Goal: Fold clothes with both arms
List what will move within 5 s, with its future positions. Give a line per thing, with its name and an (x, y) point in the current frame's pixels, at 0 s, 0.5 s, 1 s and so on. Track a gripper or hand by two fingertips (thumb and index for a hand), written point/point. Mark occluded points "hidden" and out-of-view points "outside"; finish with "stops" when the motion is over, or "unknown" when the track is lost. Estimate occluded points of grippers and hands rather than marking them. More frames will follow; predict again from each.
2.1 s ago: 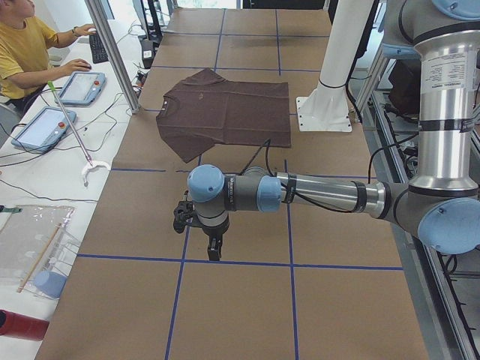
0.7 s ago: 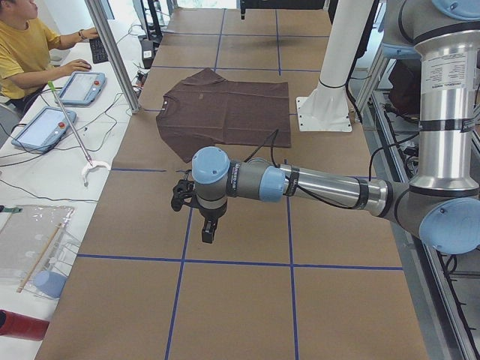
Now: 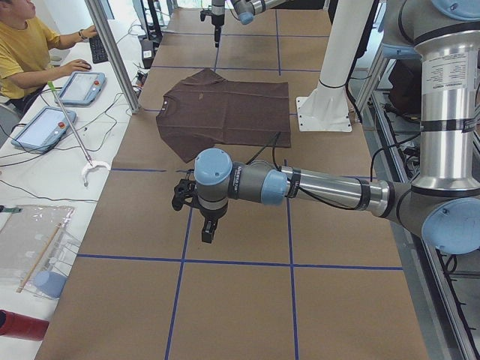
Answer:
hand on the left: (84, 64)/(91, 67) (84, 64)/(91, 67) (84, 64)/(91, 67) (84, 64)/(91, 67) (84, 64)/(92, 67) (85, 64)/(92, 67) (85, 65)/(92, 67) (85, 64)/(92, 67) (85, 64)/(92, 67) (68, 60)/(75, 66) (42, 54)/(47, 65)
hand on the right: (94, 35)/(99, 31) (83, 40)/(88, 38) (72, 46)/(78, 44) (61, 51)/(67, 51) (73, 47)/(79, 46) (87, 42)/(93, 40) (95, 39)/(101, 37) (95, 39)/(101, 36) (95, 38)/(101, 36) (72, 45)/(75, 46) (36, 57)/(34, 63)
robot's left gripper: (210, 238)/(217, 212) (211, 236)/(218, 210) (213, 235)/(220, 209) (213, 235)/(220, 209) (213, 235)/(220, 209) (213, 235)/(220, 209) (213, 235)/(220, 209) (212, 232)/(219, 206) (205, 207)/(213, 183) (191, 171)/(193, 151) (189, 159)/(188, 144)
robot's right gripper: (217, 48)/(218, 42) (204, 64)/(208, 58) (205, 70)/(210, 64) (206, 71)/(210, 67) (207, 71)/(208, 69) (204, 73)/(205, 73) (200, 85)/(200, 85) (196, 88)/(198, 87) (193, 84)/(200, 79) (208, 70)/(215, 66) (211, 67)/(218, 63)

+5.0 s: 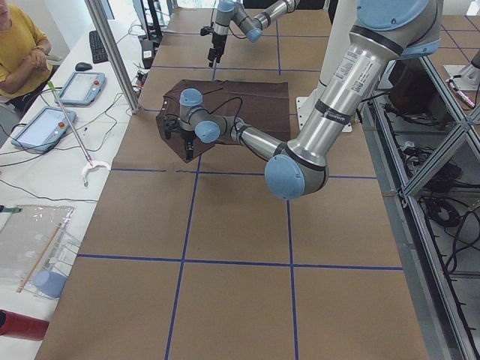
hand on the left: (41, 54)/(46, 65) (49, 63)/(54, 70) (51, 65)/(57, 69) (54, 66)/(59, 67) (55, 67)/(61, 66) (55, 70)/(61, 69) (55, 72)/(60, 71) (54, 73)/(59, 73) (52, 75)/(57, 76) stops
hand on the right: (35, 57)/(32, 64) (52, 67)/(57, 67) (56, 67)/(62, 66) (58, 65)/(64, 63) (59, 63)/(65, 62) (58, 65)/(64, 63) (58, 65)/(64, 64) (59, 64)/(65, 63) stops
robot's left gripper: (189, 159)/(187, 145) (185, 165)/(184, 152) (187, 164)/(186, 153) (187, 163)/(186, 158) (185, 150)/(185, 150) (183, 130)/(183, 130) (185, 127)/(184, 127) (194, 125)/(192, 117) (218, 122)/(216, 109) (227, 120)/(225, 107) (230, 120)/(226, 108)
robot's right gripper: (211, 67)/(218, 63) (212, 67)/(218, 63) (212, 67)/(218, 63) (212, 67)/(218, 63) (212, 67)/(219, 64) (214, 69)/(220, 65) (214, 70)/(220, 66) (215, 71)/(221, 67) (234, 79)/(241, 75) (262, 86)/(268, 80) (275, 85)/(281, 80)

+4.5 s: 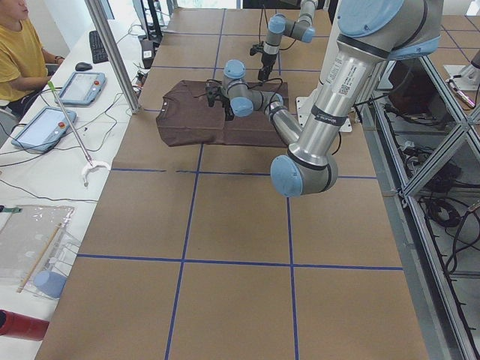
robot's left gripper: (227, 120)/(224, 107) (229, 120)/(226, 108) (230, 120)/(227, 108) (230, 120)/(227, 107) (230, 119)/(227, 107) (252, 120)/(247, 108) (273, 128)/(267, 118) (275, 129)/(269, 119) (275, 128)/(269, 118) stops
robot's right gripper: (261, 86)/(266, 80) (275, 85)/(280, 80) (282, 85)/(287, 80) (283, 85)/(288, 81) (285, 83)/(285, 83) (285, 81)/(285, 81) (285, 81)/(285, 81) (283, 84)/(287, 80) (283, 85)/(288, 80) (285, 85)/(290, 81) (287, 85)/(289, 83)

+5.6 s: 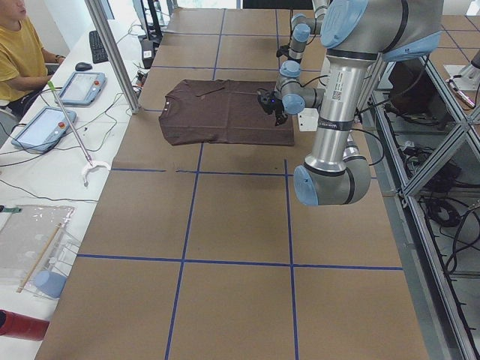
brown T-shirt: (227, 112) (227, 112) (227, 112) (227, 112) (227, 112) (228, 111) (228, 110) (224, 111) (220, 112) (216, 113) (210, 113)
hand on the right: (61, 61)/(67, 60) (61, 62)/(67, 60) (61, 62)/(67, 61) (61, 62)/(67, 61) (61, 62)/(67, 61) (61, 62)/(67, 61) (61, 63)/(66, 61) (58, 66)/(63, 66) (54, 70)/(60, 70) (51, 73)/(56, 74) (47, 76)/(52, 78)
robot's left gripper: (276, 125)/(270, 114) (283, 136)/(277, 125) (290, 147)/(284, 137) (294, 148)/(289, 139) (294, 146)/(292, 143) (293, 139)/(293, 138) (297, 126)/(297, 126) (300, 119)/(299, 119) (276, 118)/(275, 118) (235, 122)/(235, 122) (204, 129)/(204, 129)
robot's right gripper: (289, 82)/(289, 82) (288, 80)/(289, 80) (288, 80)/(288, 80) (288, 80)/(289, 80) (288, 80)/(288, 80) (288, 79)/(288, 79) (289, 74)/(290, 74) (287, 66)/(288, 66) (268, 64)/(268, 64) (238, 67)/(238, 66) (215, 69)/(215, 69)

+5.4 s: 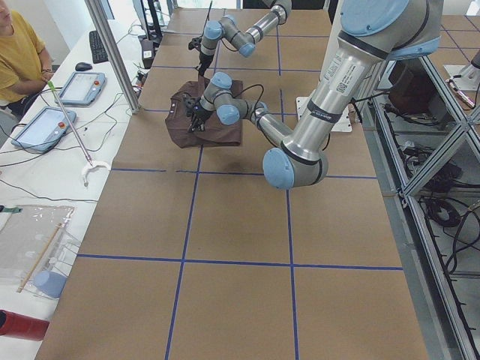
hand on the left: (47, 80)/(51, 83) (47, 81)/(51, 83) (46, 81)/(51, 83) (46, 82)/(51, 84) (46, 83)/(50, 85) (43, 80)/(48, 84) (40, 75)/(44, 82) (45, 78)/(50, 83) (46, 72)/(52, 77) stops
hand on the right: (44, 78)/(48, 82) (44, 78)/(48, 82) (44, 78)/(48, 82) (46, 77)/(50, 81) (47, 76)/(52, 79) (41, 77)/(42, 81) (31, 78)/(28, 84) (45, 77)/(45, 82) (41, 75)/(40, 80) (37, 71)/(36, 76) (35, 67)/(38, 73)
robot's left gripper: (189, 132)/(189, 132) (180, 135)/(180, 135) (179, 136)/(179, 136) (179, 137)/(179, 136) (179, 133)/(179, 130) stops
robot's right gripper: (200, 75)/(201, 75) (195, 76)/(195, 76) (193, 76)/(193, 76) (191, 78)/(193, 76) (201, 75)/(205, 72) (222, 75)/(228, 72) (230, 81)/(236, 77) (233, 83)/(238, 79) (233, 83)/(238, 80) (236, 82)/(236, 82) (251, 74)/(251, 74)

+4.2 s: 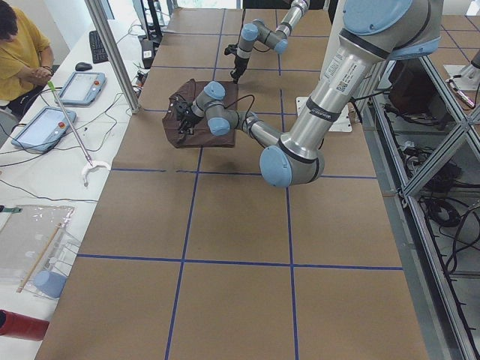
brown T-shirt: (202, 114) (204, 113) (219, 109) (250, 99) (257, 99) (264, 99) stops
hand on the right: (38, 74)/(35, 79) (36, 69)/(37, 75) (38, 69)/(40, 75) (45, 73)/(44, 80) (46, 72)/(49, 77) (48, 71)/(53, 74) (47, 70)/(52, 74) (44, 69)/(48, 75) (42, 69)/(45, 75) (44, 69)/(48, 74) (47, 68)/(50, 73)
robot's left gripper: (180, 133)/(179, 130) (180, 133)/(179, 130) (181, 132)/(180, 129) (185, 128)/(184, 125) (198, 122)/(197, 119) (225, 120)/(224, 116) (253, 128)/(249, 120) (261, 134)/(256, 125) (260, 135)/(256, 127) (260, 137)/(256, 129) (259, 137)/(256, 131)
robot's right gripper: (235, 83)/(237, 81) (238, 80)/(238, 79) (263, 71)/(263, 70) (298, 70)/(298, 70) (311, 72)/(312, 71) (303, 73)/(307, 66) (283, 68)/(291, 62) (273, 67)/(281, 62) stops

